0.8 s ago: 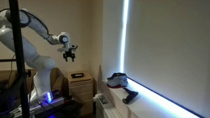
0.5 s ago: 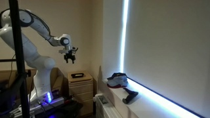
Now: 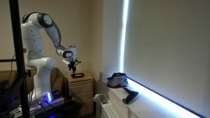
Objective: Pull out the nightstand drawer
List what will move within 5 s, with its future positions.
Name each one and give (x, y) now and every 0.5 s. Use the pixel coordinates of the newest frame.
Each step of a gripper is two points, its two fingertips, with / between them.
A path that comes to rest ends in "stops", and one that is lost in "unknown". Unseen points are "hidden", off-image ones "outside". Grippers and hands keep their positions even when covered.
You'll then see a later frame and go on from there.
gripper: (74, 73)/(70, 71) (74, 75)/(71, 72) (76, 74)/(74, 70) (76, 82)/(74, 78) (76, 83)/(75, 79) (78, 86)/(77, 81) (78, 86)/(77, 82) (77, 87)/(76, 83) (77, 87)/(76, 83) (78, 87)/(77, 83) (81, 89)/(81, 85)

